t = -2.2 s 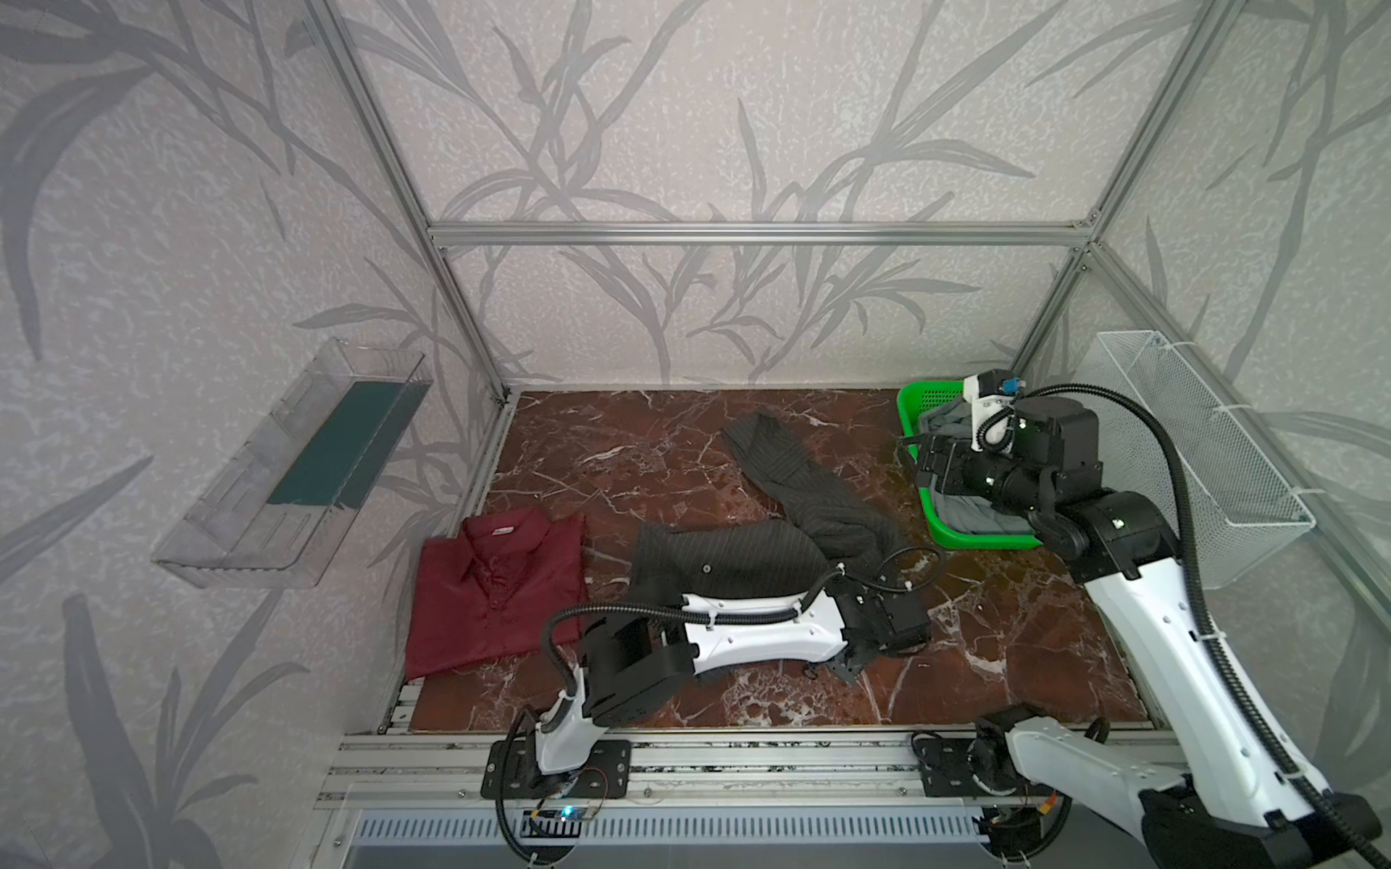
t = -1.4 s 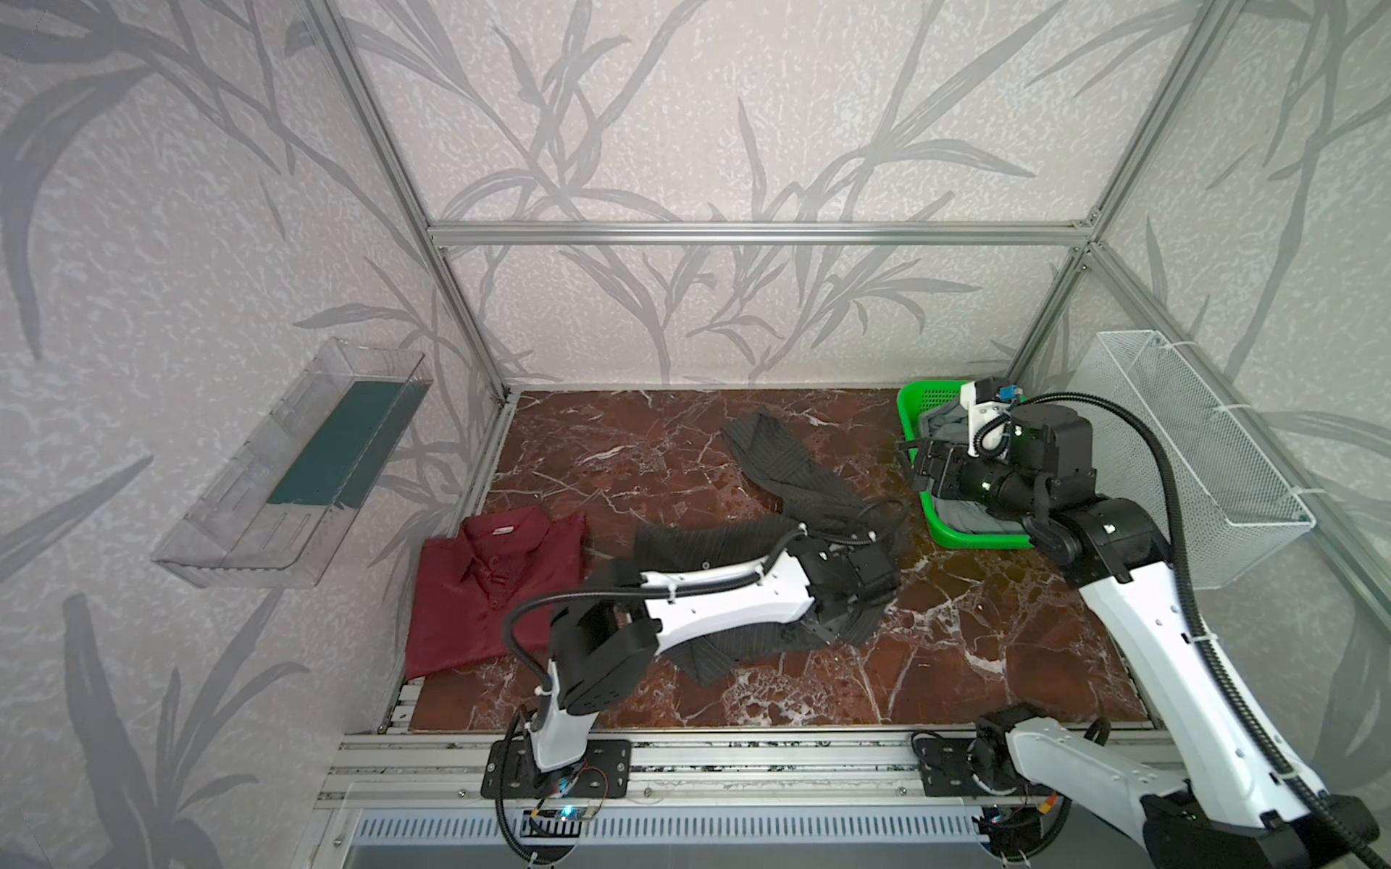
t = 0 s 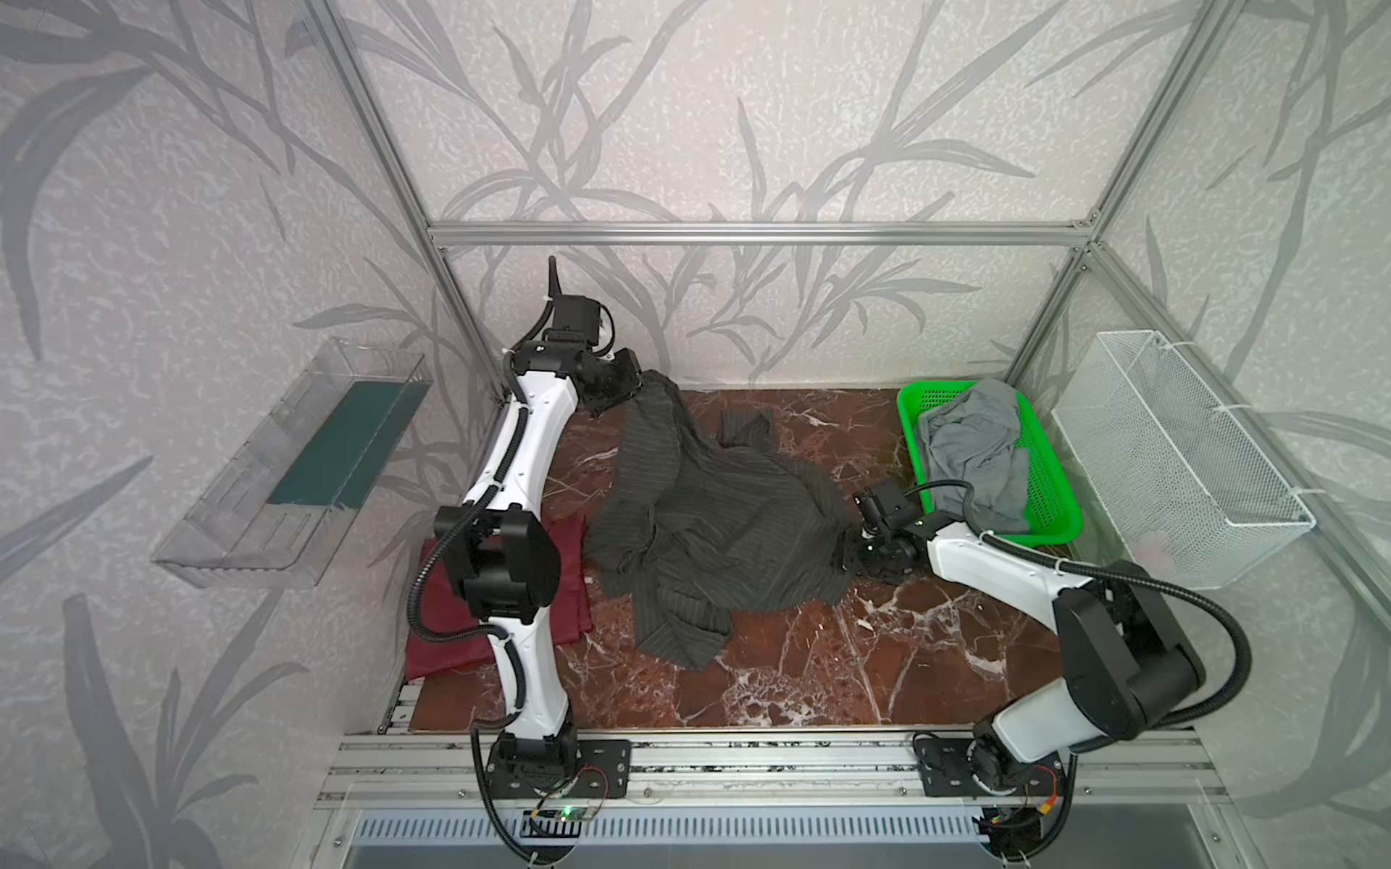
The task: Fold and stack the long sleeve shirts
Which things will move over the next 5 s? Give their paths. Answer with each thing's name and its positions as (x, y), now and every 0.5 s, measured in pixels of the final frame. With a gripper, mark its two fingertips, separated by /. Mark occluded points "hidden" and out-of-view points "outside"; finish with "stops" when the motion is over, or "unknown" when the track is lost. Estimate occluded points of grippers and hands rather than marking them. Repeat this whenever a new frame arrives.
dark grey striped shirt: (719, 524) (722, 526) (742, 524) (771, 525) stops
left gripper: (643, 376)/(646, 382) (639, 382)/(641, 389) (635, 403)/(638, 409) (620, 412)/(626, 422) (595, 420)/(607, 438) (594, 459)/(608, 485) (593, 498)/(609, 532) (588, 498)/(605, 532) stops
right gripper: (835, 565)/(839, 547) (832, 556)/(835, 547) (872, 529)/(873, 522) (911, 502)/(912, 490) (869, 501)/(870, 482) (781, 503)/(780, 491) (693, 506)/(689, 500) (626, 519)/(622, 512) (682, 504)/(675, 482) (687, 500)/(682, 489) (645, 524)/(641, 515)

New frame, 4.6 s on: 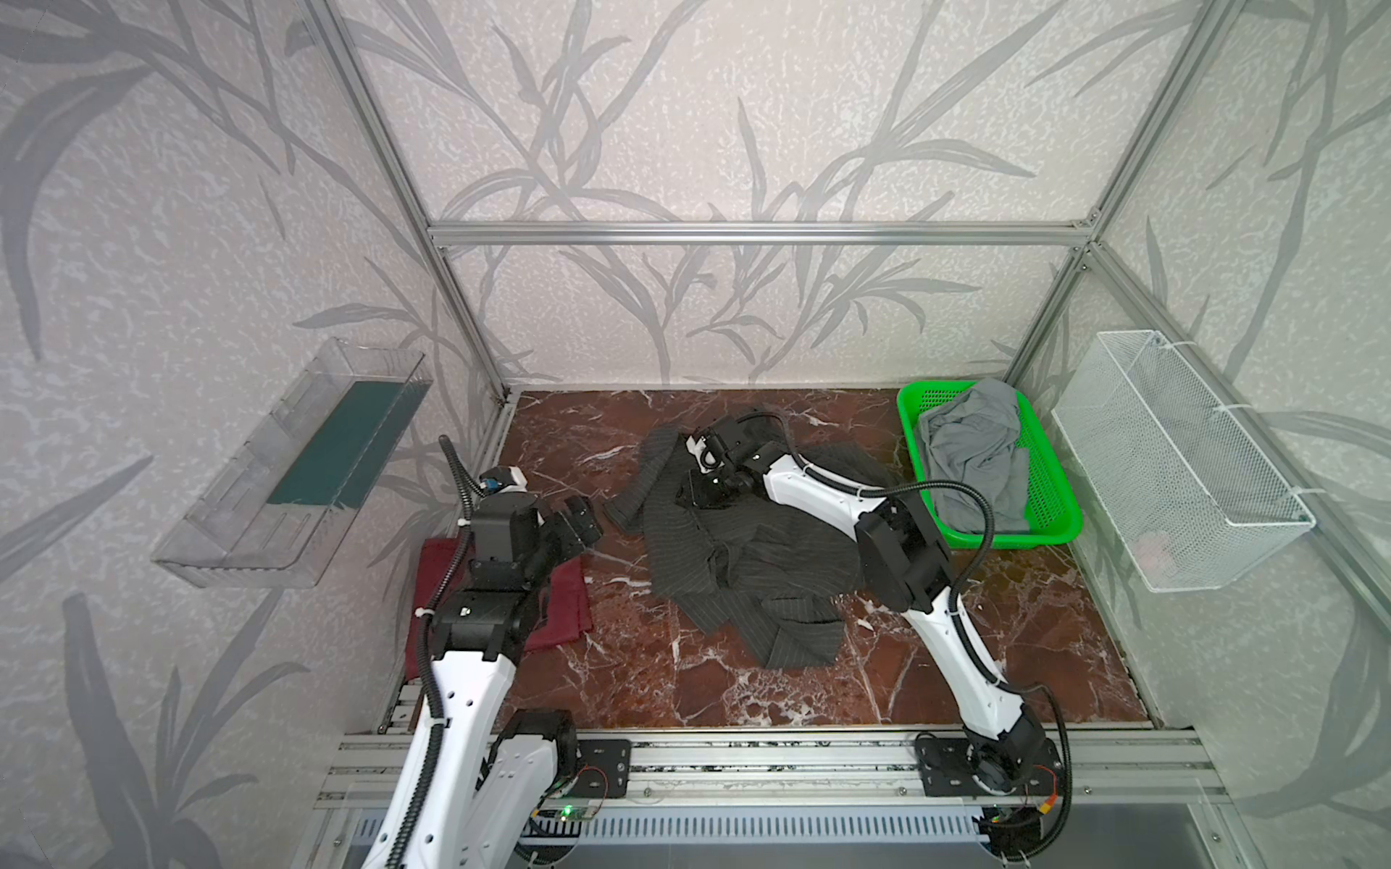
dark grey striped shirt: (769, 528) (765, 528) (761, 528) (761, 528) (761, 528) (759, 529) (751, 533) (748, 534) (748, 534) (750, 542) (758, 558)
left gripper: (585, 498)/(602, 532) (580, 500)/(598, 534) (576, 502)/(593, 537) (576, 502)/(595, 538) (579, 502)/(597, 539) (583, 503)/(600, 540) (595, 508)/(609, 544) (632, 541)/(641, 578) (661, 578)/(667, 617) (651, 588)/(660, 626) (642, 595)/(652, 632)
right gripper: (682, 502)/(678, 493) (636, 529)/(631, 520) (589, 556)/(585, 547) (610, 539)/(599, 515) (677, 541)/(666, 515) (686, 570)/(679, 555) (707, 572)/(699, 542) (809, 621)/(802, 587) (822, 652)/(815, 637) (848, 645)/(844, 634) (874, 648)/(870, 633)

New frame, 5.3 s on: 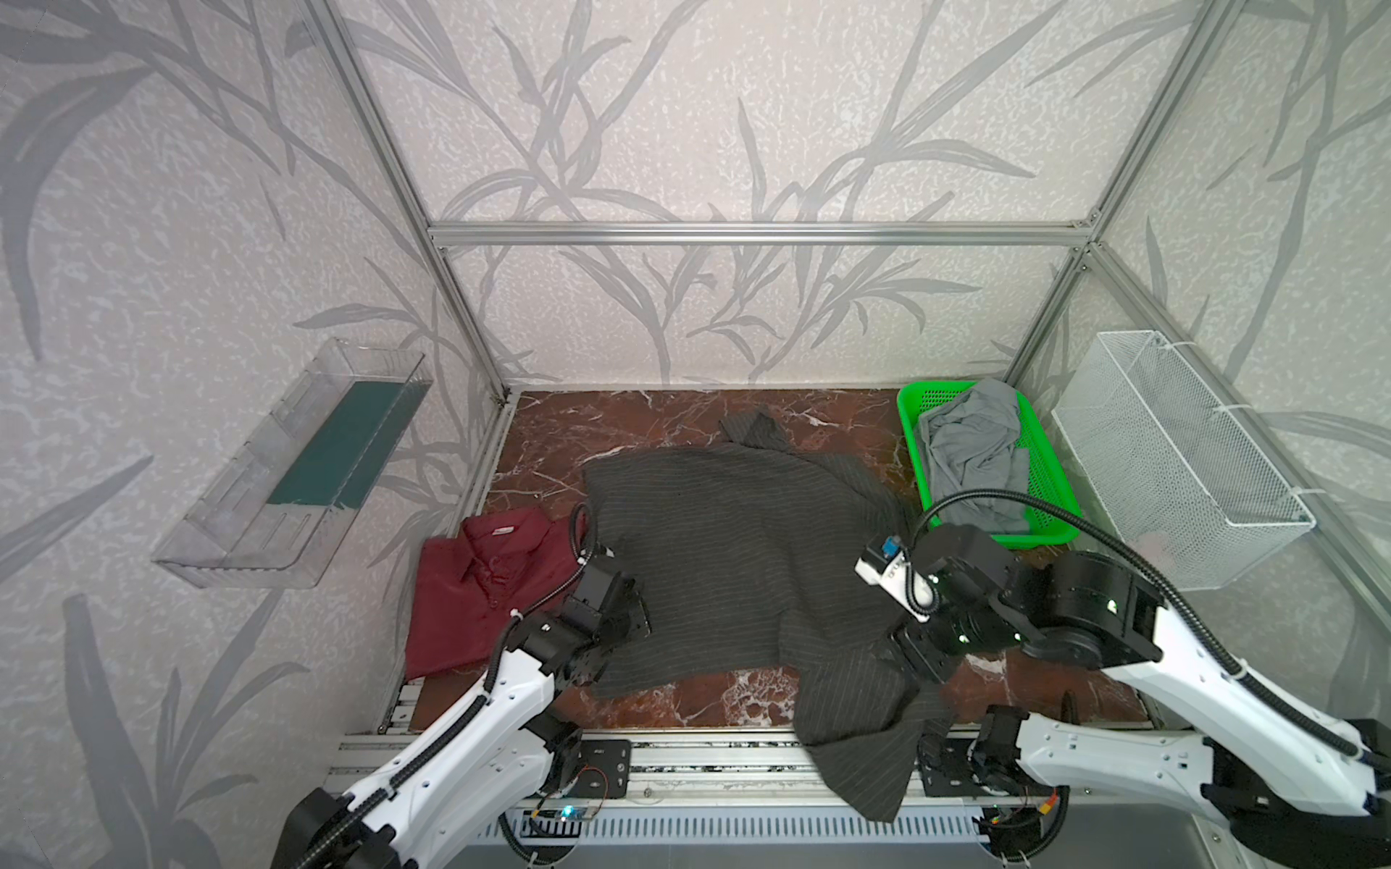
dark grey striped shirt: (772, 582) (772, 582) (774, 578) (788, 562) stops
left gripper: (639, 595)/(648, 632) (639, 587)/(648, 621) (648, 580)/(652, 587) (648, 540)/(650, 547) (638, 556)/(642, 563) (626, 585)/(632, 594) (625, 590)/(631, 599) (626, 588)/(632, 597) (628, 587)/(632, 595) (619, 606)/(624, 613) (619, 593)/(624, 600)
right gripper: (891, 663)/(882, 634) (839, 545)/(839, 519) (841, 519)/(843, 511) (870, 517)/(872, 509) (871, 547)/(873, 527) (864, 584)/(866, 551) (874, 627)/(875, 592) (888, 662)/(887, 626) (902, 697)/(900, 660) stops

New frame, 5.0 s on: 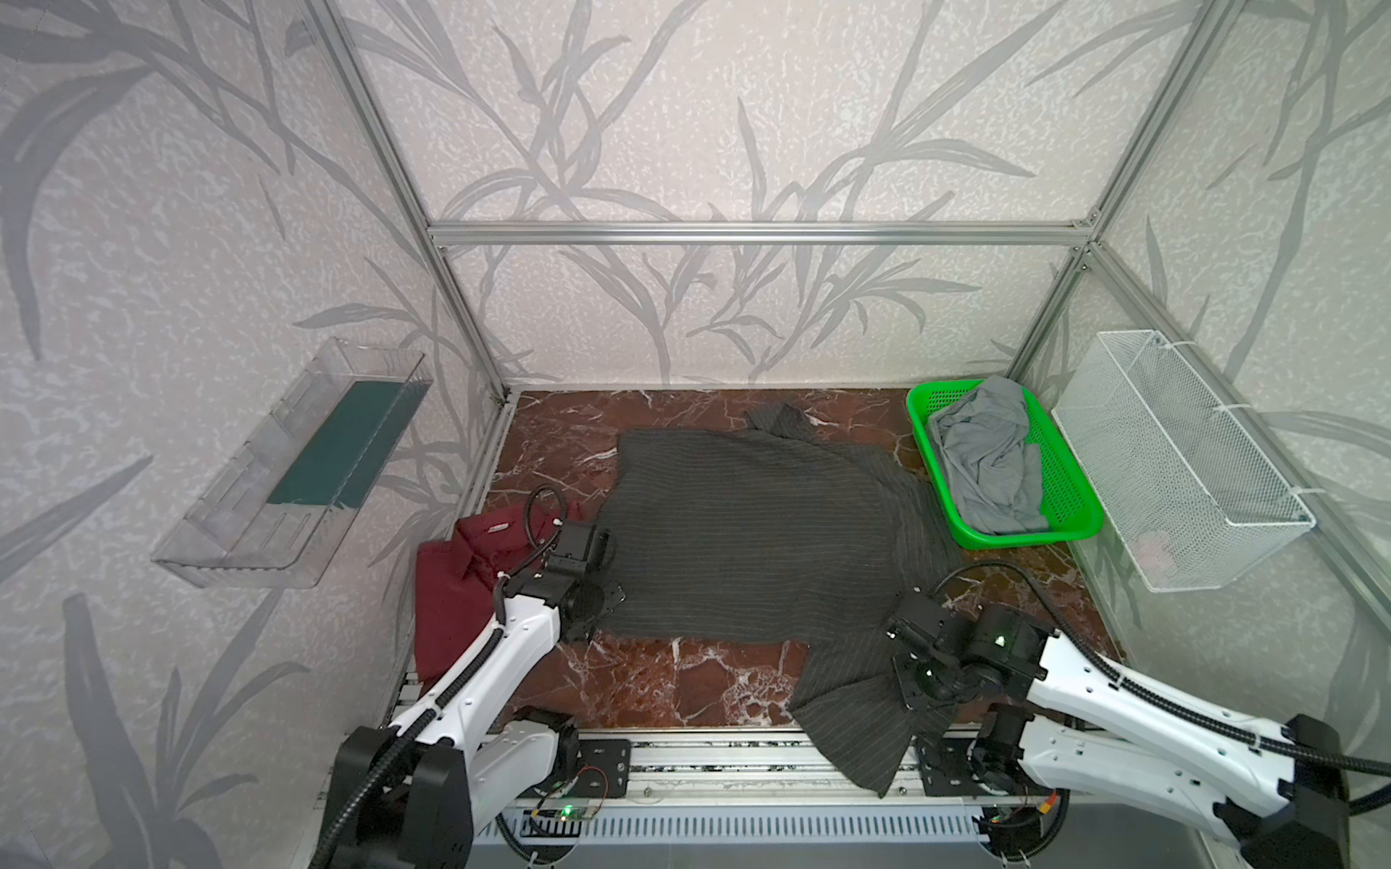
dark grey striped shirt: (787, 561) (787, 558) (786, 558) (784, 557) (779, 551) (769, 535) (761, 521) stops
left gripper: (619, 593)/(624, 600) (619, 580)/(624, 587) (615, 580)/(619, 587) (608, 577)/(612, 584) (603, 572)/(607, 579) (600, 560)/(604, 567) (598, 543)/(602, 550) (601, 532)/(605, 539) (604, 521)/(607, 528) stops
right gripper: (898, 700)/(893, 663) (872, 695)/(865, 658) (846, 666)/(840, 644) (842, 648)/(840, 639) (874, 619)/(872, 610) (891, 553)/(890, 544) (896, 485)/(896, 476) (887, 455)/(887, 447) (879, 424)/(879, 417) (856, 411)/(856, 404) (826, 437)/(826, 430)

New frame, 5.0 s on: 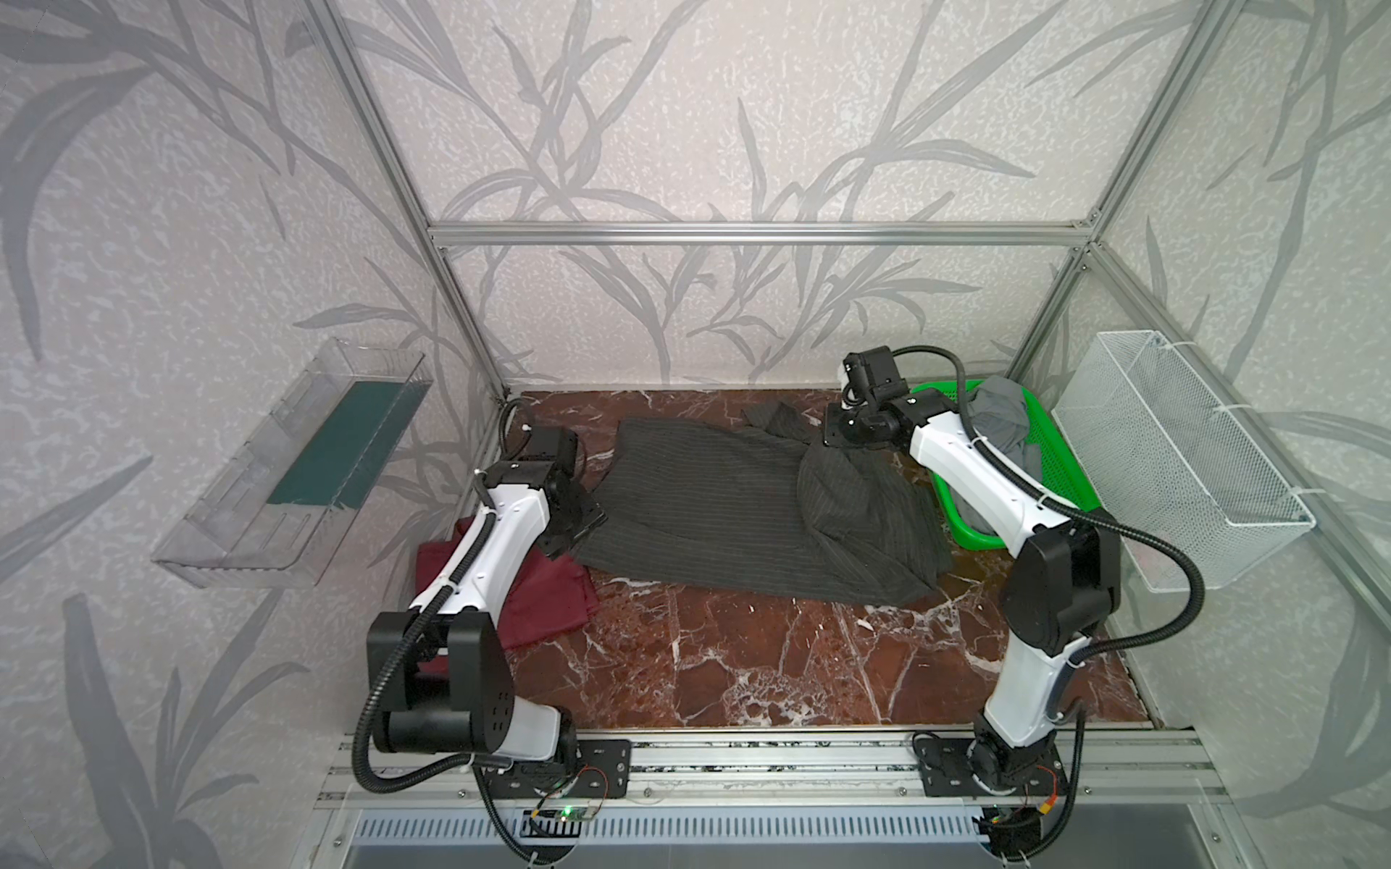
left gripper: (598, 513)/(602, 519) (609, 508)/(619, 528) (607, 499)/(621, 524) (605, 491)/(623, 520) (604, 489)/(624, 519) (604, 489)/(623, 519) (602, 488)/(621, 518) (601, 484)/(619, 513) (597, 484)/(614, 513) (590, 488)/(608, 519) (585, 490)/(603, 523)
right gripper: (826, 437)/(826, 430) (767, 487)/(763, 469) (804, 485)/(802, 466) (840, 483)/(842, 463) (849, 480)/(851, 465) (850, 474)/(852, 464) (850, 469)/(852, 462) (854, 445)/(855, 438) (844, 430)/(844, 423) (815, 429)/(815, 422) (799, 421)/(799, 414)

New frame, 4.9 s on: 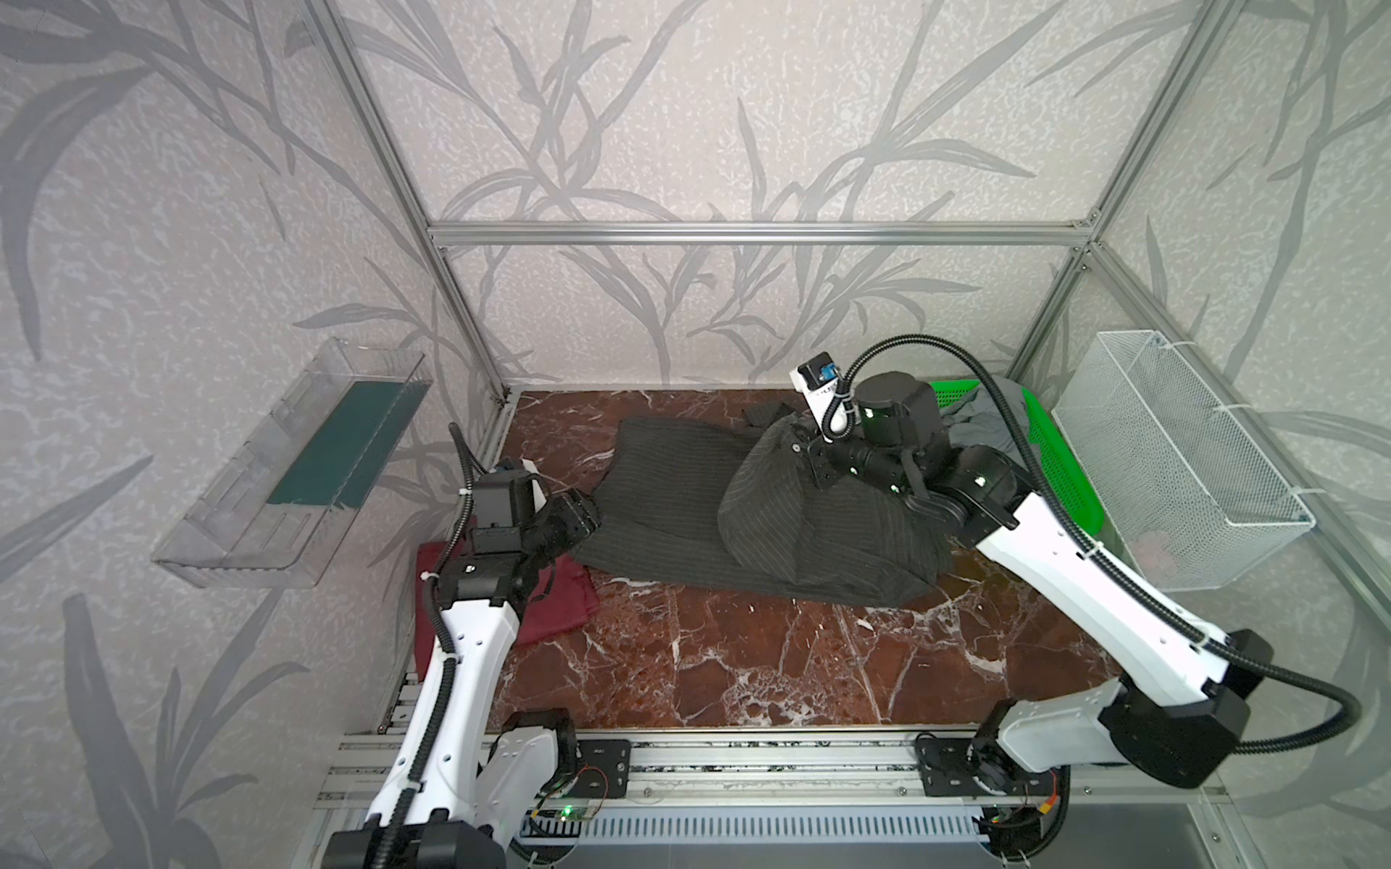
left gripper: (585, 491)/(602, 524) (589, 488)/(606, 522) (591, 487)/(609, 521) (592, 486)/(611, 519) (604, 489)/(620, 521) (675, 524)/(683, 549) (714, 536)/(719, 560) (736, 541)/(741, 563) (754, 546)/(758, 563) (738, 546)/(742, 553) (680, 532)/(685, 539)
right gripper: (791, 428)/(791, 421) (833, 391)/(833, 385) (851, 377)/(850, 368) (833, 414)/(831, 397) (812, 549)/(811, 519) (752, 534)/(754, 519) (754, 532)/(756, 520) (761, 532)/(763, 521) (769, 533)/(771, 519) (781, 529)/(782, 503) (811, 500)/(806, 474)

